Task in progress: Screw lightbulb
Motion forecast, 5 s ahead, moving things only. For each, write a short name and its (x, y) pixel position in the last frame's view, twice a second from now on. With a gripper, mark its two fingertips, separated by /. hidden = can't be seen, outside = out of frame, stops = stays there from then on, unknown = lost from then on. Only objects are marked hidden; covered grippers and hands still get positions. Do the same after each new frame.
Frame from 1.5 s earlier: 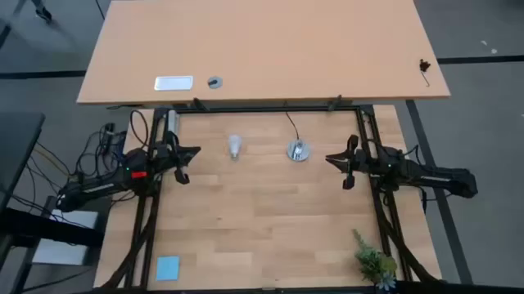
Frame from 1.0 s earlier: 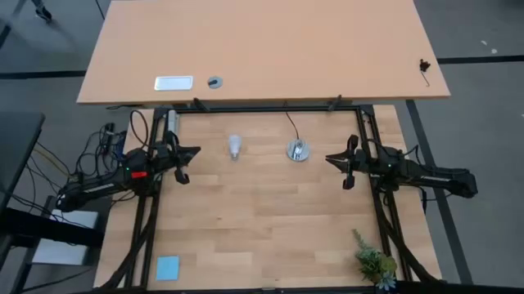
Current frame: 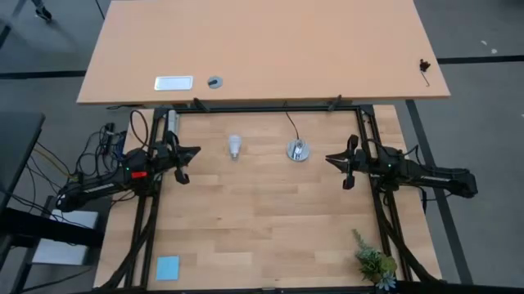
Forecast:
robot's left gripper: (201, 149)/(201, 149) (194, 143)/(194, 144) (191, 142)/(192, 142) (194, 145)/(194, 147) (208, 145)/(209, 149) (220, 147)/(221, 151) (232, 147)/(233, 151) (247, 151)/(249, 156) (252, 162)/(254, 168) (255, 164)/(258, 169) (255, 160)/(260, 165)

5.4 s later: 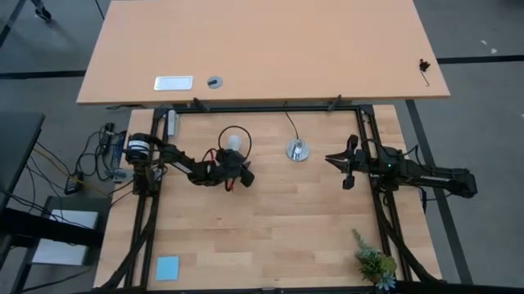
white light bulb: (234, 146) (232, 146) (231, 145) (234, 145) (239, 145) (243, 144) (244, 143) (244, 141) (247, 139) (258, 144) (266, 149)
robot's left gripper: (246, 158)/(251, 162) (236, 154)/(241, 158) (225, 154)/(231, 158) (225, 151)/(235, 155) (230, 150)/(239, 156) (238, 151)/(246, 157) (238, 149)/(245, 154) (239, 149)/(242, 152) (241, 146)/(245, 150) (255, 154)/(257, 158) (259, 158)/(261, 163)

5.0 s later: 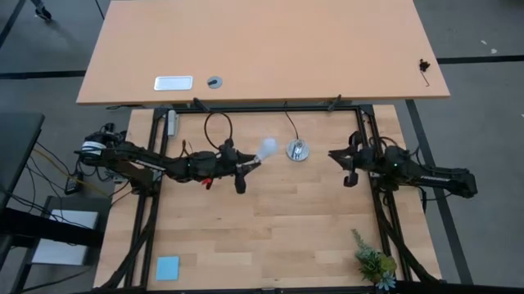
white light bulb: (266, 149) (268, 150) (268, 151) (267, 148) (266, 146) (264, 143) (266, 141) (268, 140) (271, 137) (282, 127) (297, 129)
robot's left gripper: (259, 158)/(261, 163) (261, 158)/(262, 163) (261, 159)/(262, 165) (261, 152)/(261, 158) (259, 150)/(260, 156) stops
robot's right gripper: (329, 154)/(329, 151) (335, 148)/(335, 146) (329, 155)/(328, 146) (300, 154)/(299, 140) (266, 157)/(265, 139) (263, 153)/(261, 136) (263, 153)/(262, 136) (264, 151)/(263, 136) (268, 143)/(268, 128) (279, 133)/(283, 119) (293, 137)/(298, 125)

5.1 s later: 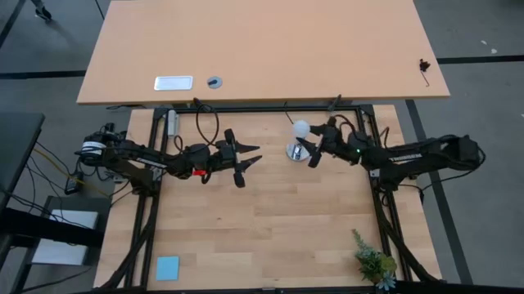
white light bulb: (300, 130) (304, 131) (297, 132) (288, 132) (279, 131) (279, 129) (283, 136) (284, 146) (287, 143) (292, 135) (292, 132)
round silver lamp socket: (298, 150) (298, 150) (295, 149) (290, 148) stops
robot's right gripper: (297, 136)/(303, 125) (300, 137)/(306, 128) (293, 138)/(300, 130) (288, 140)/(294, 133) (276, 139)/(282, 132) (273, 135)/(277, 127) (282, 148)/(283, 138) (278, 155)/(279, 141) (277, 150)/(280, 137) (289, 138)/(294, 128) (282, 138)/(287, 130)

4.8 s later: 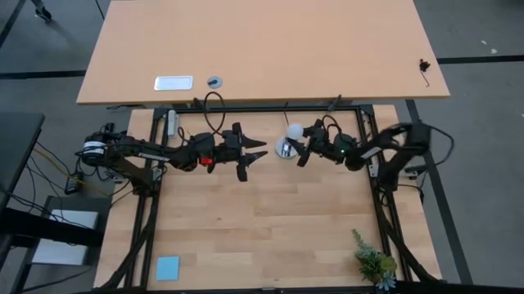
white light bulb: (295, 133) (288, 131) (286, 131) stops
robot's left gripper: (266, 143)/(267, 151) (266, 143)/(267, 151) (266, 143)/(267, 151) (266, 143)/(267, 151) (266, 143)/(267, 151) (266, 143)/(267, 151) (264, 138)/(266, 146) (263, 138)/(264, 146) (257, 137)/(259, 144) stops
robot's right gripper: (286, 137)/(291, 128) (281, 135)/(286, 126) (275, 138)/(281, 130) (274, 137)/(279, 129) (273, 138)/(280, 129) (279, 139)/(286, 128) (284, 137)/(291, 125) (279, 128)/(286, 114) (273, 134)/(278, 120) (277, 126)/(282, 113) (282, 130)/(287, 117)

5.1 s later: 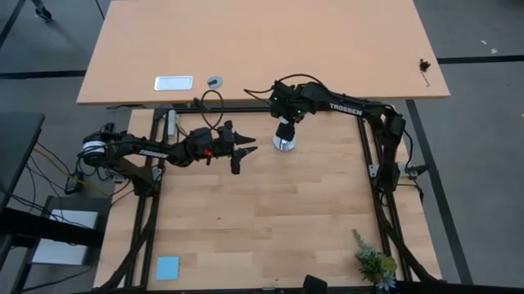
white light bulb: (283, 129) (283, 129) (283, 131) (282, 132) (282, 134) (299, 160) (312, 170) (318, 170) (320, 169) (323, 169) (327, 171)
robot's right gripper: (283, 131)/(288, 118) (283, 135)/(287, 122) (283, 139)/(287, 125) (284, 142)/(288, 128) (279, 141)/(283, 128) (278, 138)/(282, 121) (298, 150)/(301, 136) (307, 171)/(312, 161) (310, 175)/(315, 162) (310, 169)/(312, 165) (310, 167)/(311, 161)

